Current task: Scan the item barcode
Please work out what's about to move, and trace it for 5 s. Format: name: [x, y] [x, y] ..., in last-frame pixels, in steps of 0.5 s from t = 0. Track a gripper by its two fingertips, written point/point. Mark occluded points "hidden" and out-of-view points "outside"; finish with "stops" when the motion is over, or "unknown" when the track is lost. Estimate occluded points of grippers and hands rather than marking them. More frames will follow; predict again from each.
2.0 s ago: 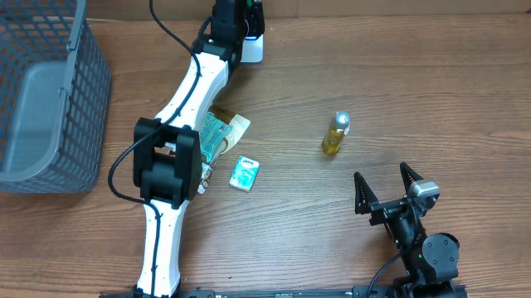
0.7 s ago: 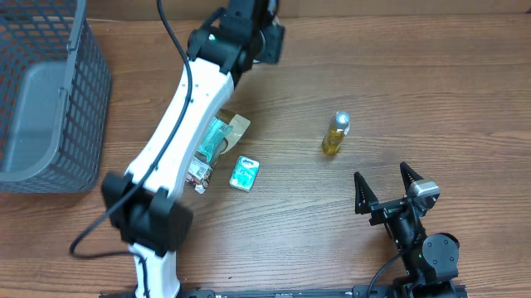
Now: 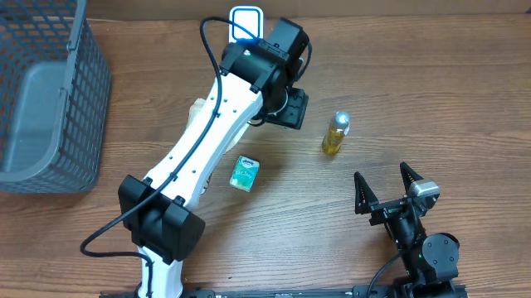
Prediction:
robot's left gripper: [271, 117]/[299, 122] [279, 133]/[305, 135] [279, 138]/[304, 139] [281, 148]/[306, 150] [277, 154]/[306, 157] [272, 153]/[305, 155] [255, 110]/[276, 108] [246, 132]/[247, 132] [245, 137]/[246, 137] [244, 139]/[245, 139] [261, 151]/[263, 151]

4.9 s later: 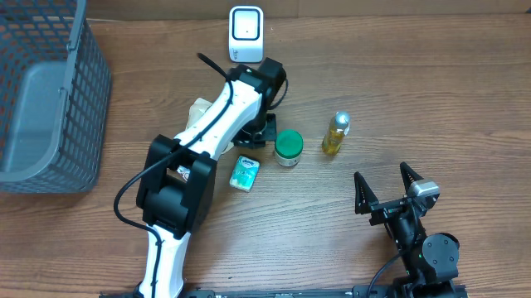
green-lidded jar: [288, 148] [303, 152] stops
robot's left gripper: [255, 148]/[257, 148] [285, 157]/[286, 157] [269, 159]/[269, 159] [247, 155]/[247, 155] [237, 164]/[237, 164] [230, 168]/[232, 168] [228, 176]/[240, 178] [232, 167]/[243, 169] [235, 173]/[239, 173] [240, 169]/[246, 170] [227, 154]/[240, 155]

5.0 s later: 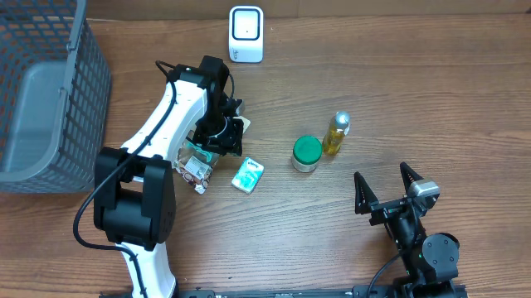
small teal tissue pack: [247, 175] [247, 175] [247, 175] [249, 176] [251, 175] [244, 156] [242, 159] hidden hidden hidden hidden
robot's left gripper: [227, 154]/[240, 155] [229, 169]/[241, 170] [236, 173]/[247, 174] [239, 177]/[250, 178] [247, 176]/[248, 176] [239, 156]/[239, 156] [230, 154]/[231, 154] [220, 163]/[220, 163] [216, 174]/[216, 174] [217, 177]/[222, 178] [209, 174]/[232, 181]

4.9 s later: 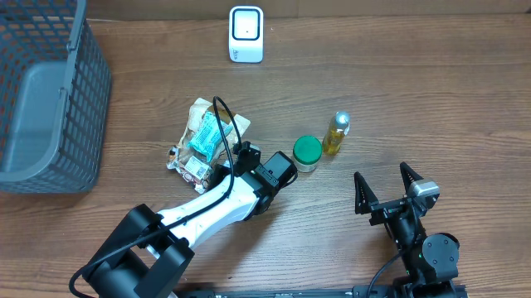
robot's left gripper: [209, 176]/[228, 182] [211, 153]/[249, 166] [216, 142]/[258, 156] [211, 168]/[247, 180] [214, 178]/[247, 189] [210, 173]/[245, 184] [206, 171]/[241, 181] [207, 171]/[241, 181] [218, 179]/[230, 182] [219, 178]/[238, 182] [222, 179]/[245, 184]

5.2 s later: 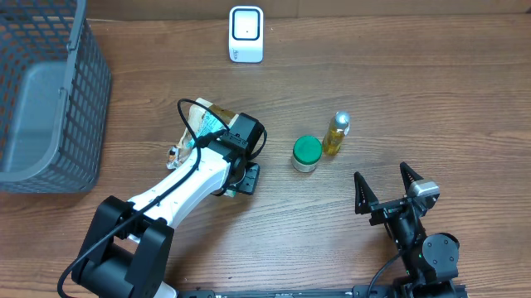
small teal tissue pack: [231, 180] [233, 180] [236, 181] [251, 184] [253, 184] [253, 184] [254, 184] [259, 178] [264, 167] [269, 155] [272, 147]
robot's left gripper: [225, 179]/[248, 185] [224, 181]/[253, 188] [227, 186]/[253, 190] [248, 177]/[273, 181] [235, 174]/[259, 175] [232, 182]/[251, 182] [235, 185]/[252, 185] [249, 186]/[249, 186] [269, 146]/[269, 146] [268, 147]/[268, 147] [266, 149]/[266, 149]

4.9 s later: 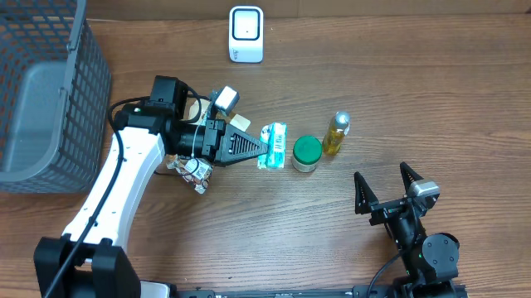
small teal tissue pack: [272, 146] [270, 150] [231, 122] [207, 41] hidden [240, 17] [251, 53] [264, 92] [272, 109] [279, 125] [282, 132]
robot's left gripper: [266, 149]/[266, 149] [260, 152]/[260, 152] [220, 122]/[220, 122] [191, 23]/[191, 23] [236, 4]/[236, 5] [232, 16]/[232, 16] [234, 38]/[234, 38] [263, 92]/[263, 92] [283, 121]/[288, 122] [267, 124]/[294, 126] [197, 106]/[223, 109]

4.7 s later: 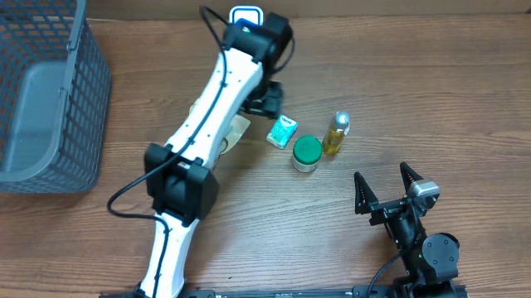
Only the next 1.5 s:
robot's left gripper: [236, 112]/[265, 116] [184, 121]/[206, 123] [192, 146]/[212, 146] [207, 150]/[208, 150]

